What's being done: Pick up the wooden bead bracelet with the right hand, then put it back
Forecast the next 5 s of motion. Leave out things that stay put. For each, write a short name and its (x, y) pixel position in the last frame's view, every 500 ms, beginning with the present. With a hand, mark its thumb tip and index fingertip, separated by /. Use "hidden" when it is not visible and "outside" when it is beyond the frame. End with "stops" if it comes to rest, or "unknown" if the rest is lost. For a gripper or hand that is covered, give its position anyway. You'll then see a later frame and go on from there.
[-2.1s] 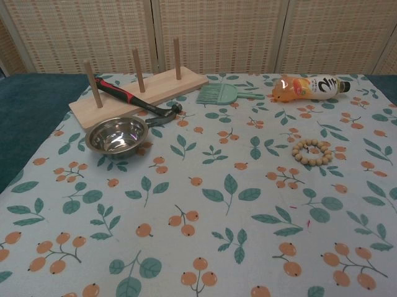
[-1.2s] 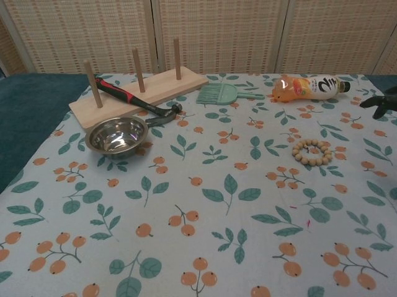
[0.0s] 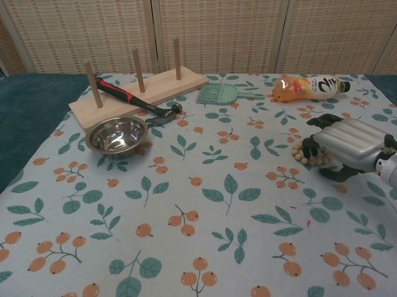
wooden bead bracelet: (312, 152) (312, 152) (303, 150) (295, 137) (298, 115) (282, 120) (272, 128) (278, 130) (296, 125) (292, 131) (287, 135)
five-fingered robot hand: (321, 171)/(315, 155) (316, 167)/(318, 156) (300, 155)/(306, 145) (293, 127)/(293, 123) (297, 94)/(285, 109) (300, 78)/(264, 106) (290, 95)/(259, 117) (292, 104)/(269, 122) (297, 96)/(288, 114) (293, 108)/(278, 121) (290, 117)/(271, 126)

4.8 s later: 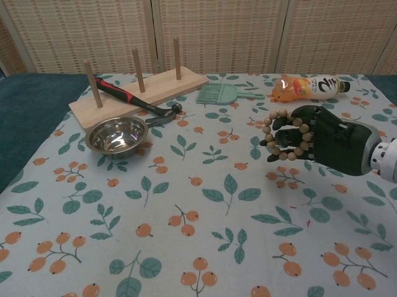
wooden bead bracelet: (287, 135) (286, 134) (284, 134) (284, 135) (281, 138) (277, 139) (279, 138) (271, 142) (279, 137) (304, 116) (319, 124)
five-fingered robot hand: (292, 114)/(273, 126) (288, 120)/(269, 126) (290, 127)/(262, 125) (287, 122)/(259, 128) (289, 103)/(256, 132) (288, 127)/(254, 134) (293, 131)/(254, 132) (290, 98)/(254, 132) (290, 129)/(267, 126) (314, 109)/(295, 105) (342, 113)/(327, 112)

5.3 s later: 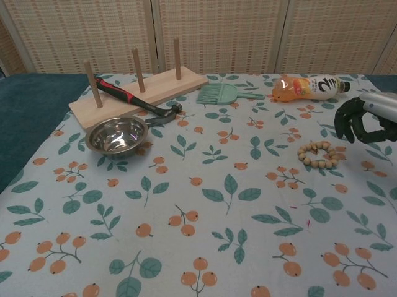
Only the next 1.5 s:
five-fingered robot hand: (362, 137)/(351, 141) (365, 132)/(355, 132) outside outside

